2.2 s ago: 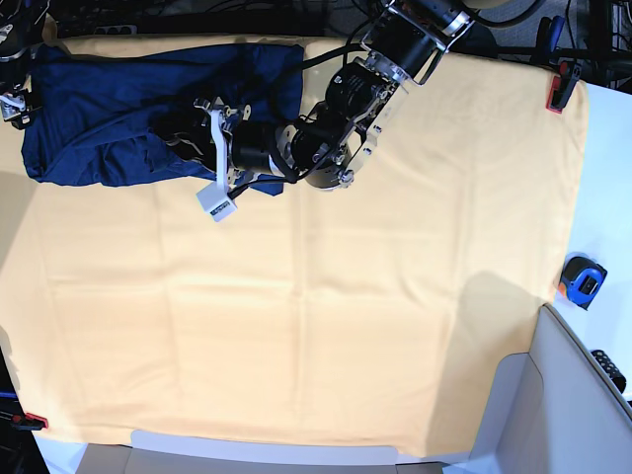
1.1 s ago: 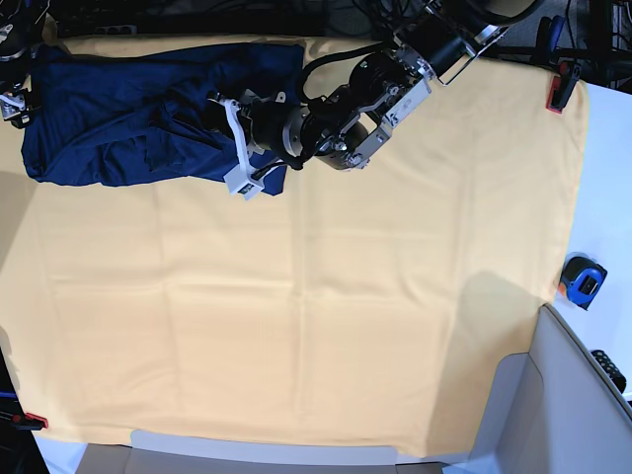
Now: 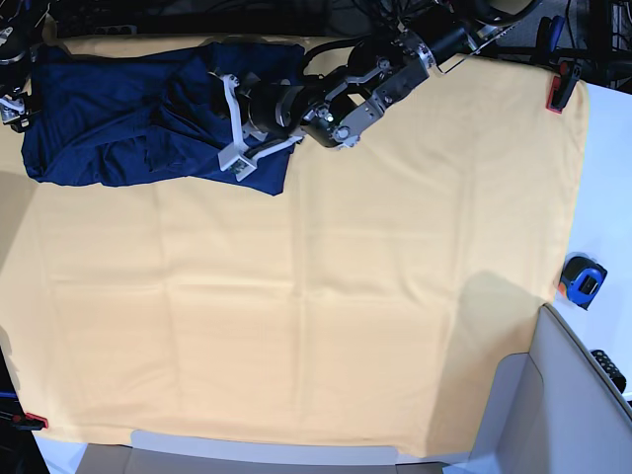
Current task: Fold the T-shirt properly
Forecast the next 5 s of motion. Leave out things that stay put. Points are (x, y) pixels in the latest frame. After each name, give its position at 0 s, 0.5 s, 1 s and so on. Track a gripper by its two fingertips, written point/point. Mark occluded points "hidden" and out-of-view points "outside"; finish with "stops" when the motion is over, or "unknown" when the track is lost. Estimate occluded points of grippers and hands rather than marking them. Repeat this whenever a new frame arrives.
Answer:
robot's left gripper: (214, 90)/(214, 89) (183, 75)/(182, 74) (240, 139)/(240, 138) (226, 136)/(225, 136) (201, 129)/(201, 129) (156, 150)/(155, 150) (166, 169)/(166, 169) (200, 159)/(200, 159) (208, 151)/(207, 151) stops
robot's right gripper: (36, 128)/(29, 98) (44, 130)/(36, 102) (44, 130)/(36, 101) (44, 130)/(36, 101) (44, 130)/(36, 101) (46, 131)/(38, 102) (50, 141)/(38, 114) (52, 141)/(24, 120) (45, 130)/(20, 119) (72, 132)/(45, 123) (84, 123)/(57, 116)

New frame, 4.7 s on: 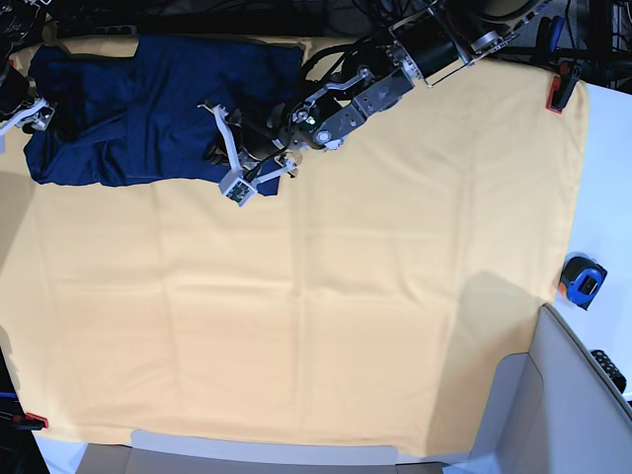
navy blue T-shirt: (164, 114) (168, 113) (171, 113) (188, 113) (205, 115) (217, 117) stops
robot's left gripper: (208, 153)/(208, 152) (208, 153)/(208, 152) (225, 151)/(225, 151) (251, 170)/(251, 169) (314, 207)/(314, 207) (313, 206)/(313, 206) (313, 206)/(313, 206) (313, 200)/(312, 199) (312, 192)/(312, 192) (310, 186)/(310, 186) (309, 185)/(309, 185)
robot's right gripper: (80, 125)/(52, 117) (89, 125)/(62, 117) (90, 118)/(88, 117) (113, 130)/(110, 130) (211, 146)/(209, 146) (246, 130)/(243, 132) (277, 120)/(238, 140) (318, 132)/(279, 158) (265, 165)/(224, 178) (146, 148)/(122, 135) (148, 143)/(135, 126)

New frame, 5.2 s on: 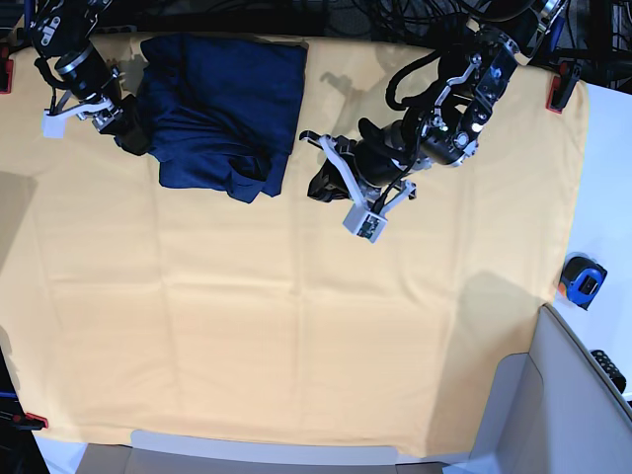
navy blue T-shirt: (219, 117) (222, 117) (226, 117) (230, 116) stops
robot's left gripper: (309, 185)/(309, 185) (309, 186)/(308, 186) (310, 187)/(309, 187) (352, 225)/(351, 225) (352, 230)/(351, 230) (352, 231)/(351, 231) (352, 231)/(351, 231) (353, 230)/(352, 230) (366, 217)/(365, 216) (281, 134)/(281, 134) (287, 121)/(287, 120)
robot's right gripper: (148, 143)/(136, 127) (154, 134)/(153, 133) (228, 133)/(227, 133) (267, 95)/(266, 96) (288, 80)/(286, 82) (291, 66)/(273, 88) (294, 81)/(275, 104) (295, 104)/(276, 128) (264, 206)/(238, 222) (184, 192)/(183, 192) (179, 157)/(179, 157)

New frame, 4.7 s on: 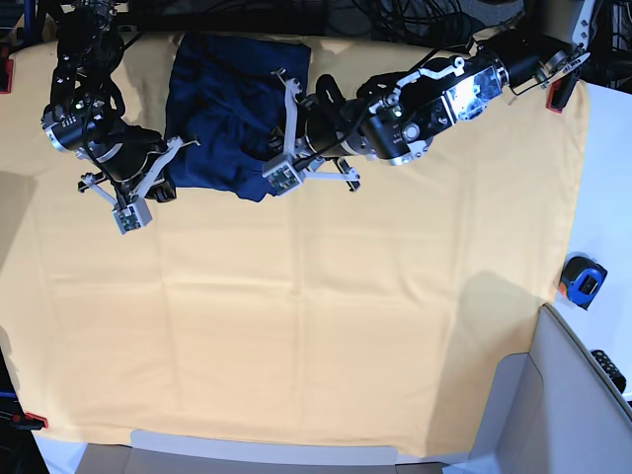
robot's left gripper: (273, 127)/(273, 127) (270, 125)/(270, 124) (235, 134)/(235, 133) (263, 133)/(263, 133) (261, 84)/(261, 83) (249, 65)/(249, 64) (256, 107)/(255, 107) (296, 180)/(296, 180) (298, 175)/(298, 175) (298, 167)/(298, 166) (304, 174)/(303, 174)
robot's right gripper: (170, 180)/(170, 180) (182, 155)/(182, 155) (187, 144)/(187, 144) (186, 146)/(185, 146) (183, 153)/(183, 153) (184, 168)/(184, 169) (177, 205)/(162, 207) (217, 204)/(198, 215) (209, 169)/(206, 172) (255, 174)/(252, 176) (281, 202)/(278, 204)

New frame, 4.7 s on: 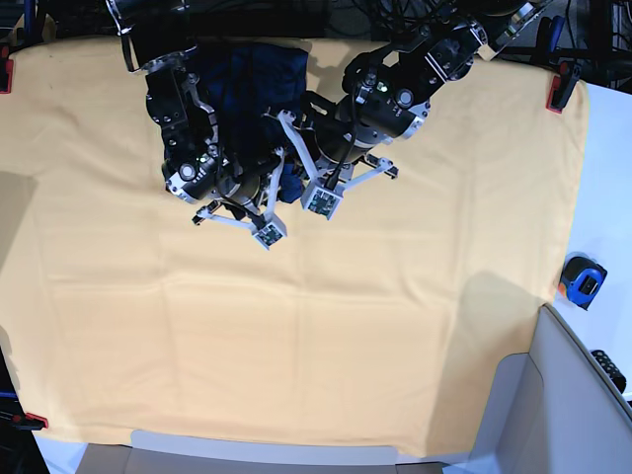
navy blue T-shirt: (235, 120) (235, 120) (236, 120) (236, 120) (236, 120) (236, 120) (236, 120) (239, 118) (242, 116) stops
robot's left gripper: (298, 165)/(298, 165) (304, 174)/(304, 174) (373, 177)/(363, 176) (396, 182)/(387, 181) (394, 181)/(385, 181) (396, 181)/(387, 180) (397, 181)/(388, 181) (397, 181)/(388, 181) (397, 181)/(387, 180) (396, 165)/(380, 163) (379, 118)/(364, 111)
robot's right gripper: (272, 184)/(269, 186) (279, 203)/(276, 205) (193, 234)/(173, 238) (170, 192)/(160, 187) (179, 194)/(172, 182) (177, 195)/(163, 184) (173, 182)/(159, 171) (203, 181)/(188, 173) (221, 179)/(206, 171) (228, 168)/(223, 165) (228, 168)/(223, 165)

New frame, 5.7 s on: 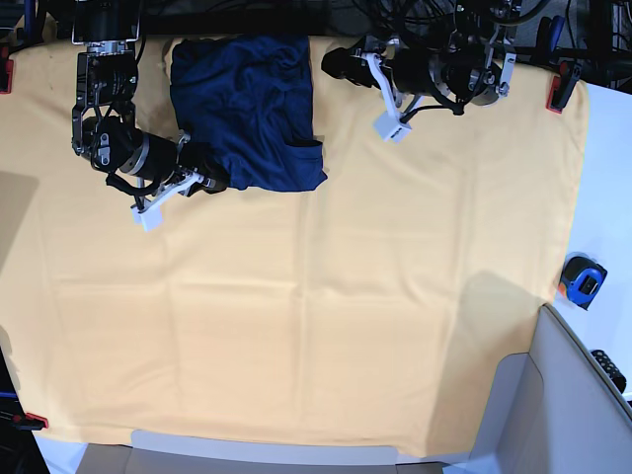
navy blue T-shirt: (246, 114) (246, 114) (246, 113) (246, 113) (246, 113) (246, 113) (246, 113) (250, 118) (255, 141) (251, 147) (245, 145)
robot's left gripper: (333, 62)/(317, 54) (322, 75)/(297, 58) (307, 83)/(285, 66) (310, 82)/(289, 71) (326, 77)/(304, 65) (310, 76)/(289, 58) (303, 73)/(290, 62) (302, 75)/(299, 73) (312, 144)/(309, 143) (312, 169)/(309, 167) (284, 186)/(281, 184)
robot's right gripper: (228, 168)/(223, 165) (228, 168)/(223, 165) (228, 168)/(223, 165) (227, 168)/(223, 165) (228, 168)/(223, 165) (226, 166)/(221, 164) (226, 168)/(221, 166) (228, 178)/(224, 175) (218, 183)/(213, 181) (186, 148)/(181, 146) (193, 116)/(188, 114)

